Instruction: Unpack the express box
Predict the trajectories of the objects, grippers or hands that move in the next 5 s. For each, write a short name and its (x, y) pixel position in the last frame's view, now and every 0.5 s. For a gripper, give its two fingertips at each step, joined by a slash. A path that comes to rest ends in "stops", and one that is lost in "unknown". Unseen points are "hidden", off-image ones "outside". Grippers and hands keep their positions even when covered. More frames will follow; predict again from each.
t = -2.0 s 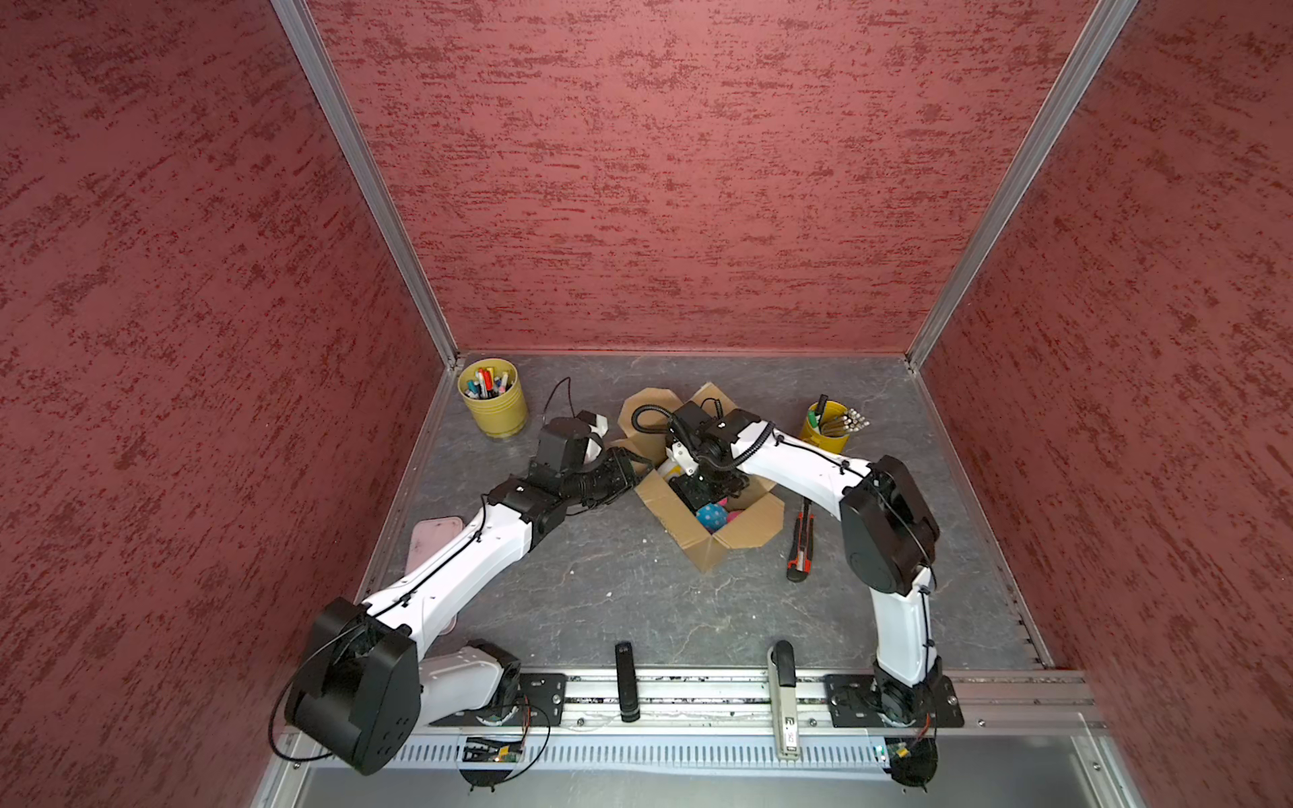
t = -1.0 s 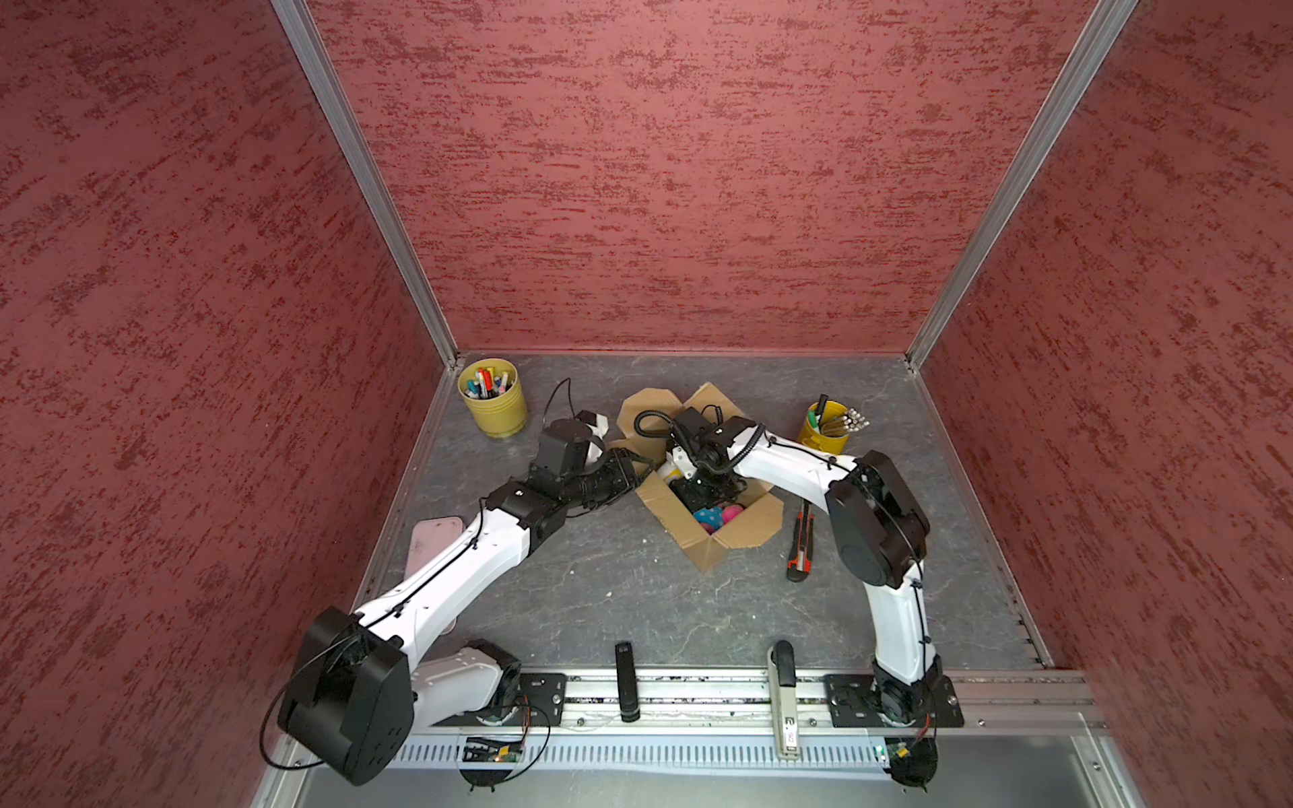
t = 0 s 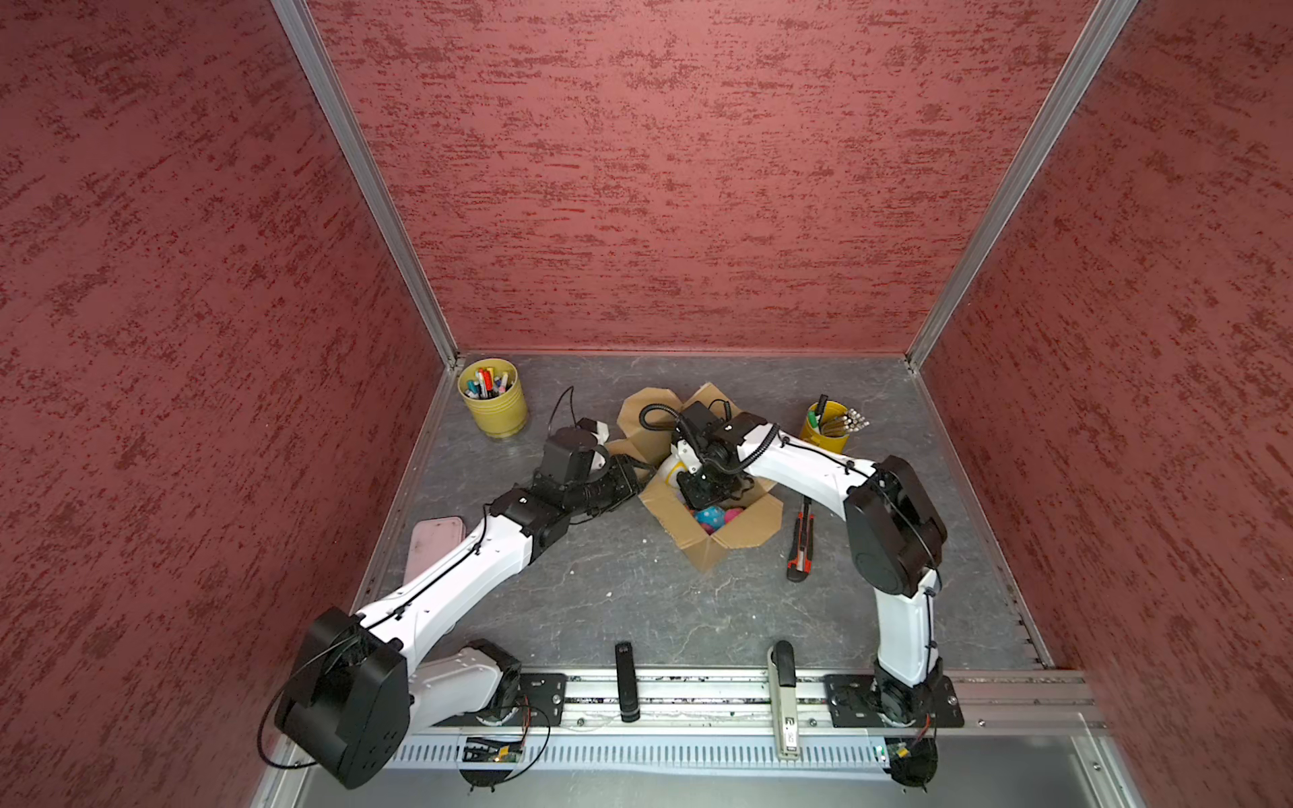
pink and white plush toy: (697, 493) (697, 485) (699, 481) (701, 473) (703, 450) (729, 432) (771, 428) (837, 441) (871, 461) (886, 473) (884, 480)
robot's left gripper: (641, 480)/(655, 471) (641, 480)/(655, 471) (638, 477)/(652, 468) (629, 478)/(643, 468) (603, 475)/(627, 461) (586, 473)/(624, 454) (586, 466)/(625, 450) stops
robot's right gripper: (690, 506)/(699, 502) (690, 490)/(697, 487) (693, 485)/(699, 483) (695, 474)/(701, 471) (696, 453)/(702, 450) (722, 431)/(729, 429) (767, 425)/(774, 424) (833, 440)/(842, 439) (869, 463)/(878, 464) (884, 471)/(892, 473) (877, 478)/(884, 480)

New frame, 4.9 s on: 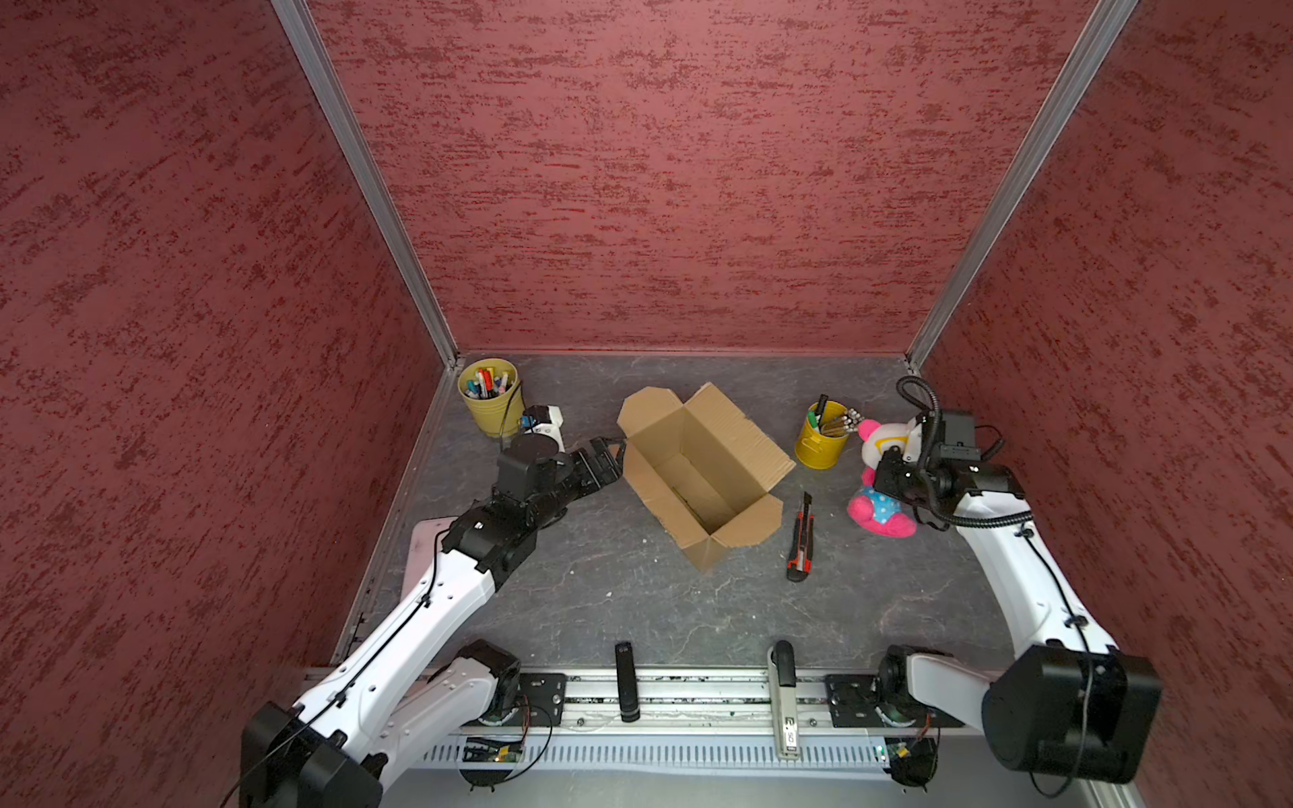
pink and white plush toy: (885, 479) (881, 485) (882, 495) (879, 505) stops
robot's left gripper: (583, 461)/(623, 443) (579, 461)/(620, 442) (579, 462)/(619, 444) (574, 461)/(616, 443) (573, 464)/(615, 446) (572, 463)/(614, 445) (568, 462)/(609, 444) (561, 467)/(603, 450) (549, 471)/(590, 452) (508, 480)/(557, 461) (480, 483)/(533, 467)
robot's right gripper: (879, 477)/(886, 479) (875, 484)/(882, 487) (880, 492)/(889, 496) (876, 504)/(885, 509) (872, 505)/(885, 513) (866, 503)/(891, 517) (861, 499)/(898, 520) (867, 495)/(909, 519) (876, 487)/(922, 513) (893, 467)/(944, 494) (895, 455)/(943, 480)

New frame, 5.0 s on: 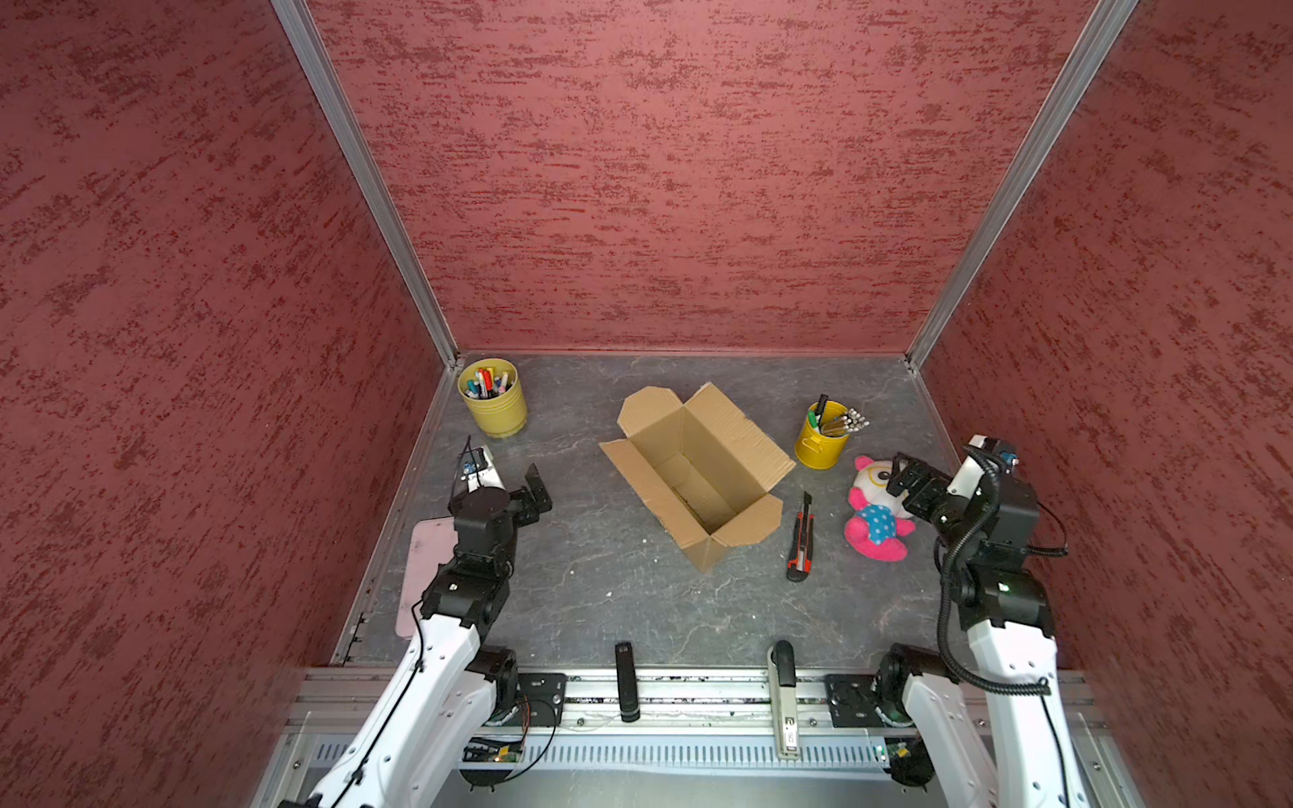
robot's left gripper: (480, 483)/(533, 467) (470, 475)/(517, 456) (488, 459)/(535, 449) (504, 457)/(549, 453) stops
robot's right gripper: (895, 455)/(943, 480) (884, 453)/(929, 471) (892, 464)/(939, 484) (890, 466)/(938, 487) (887, 479)/(936, 500) (884, 472)/(932, 491) (883, 463)/(931, 480) (870, 449)/(920, 459) (849, 449)/(899, 454) (849, 452)/(899, 458) (836, 455)/(885, 459)

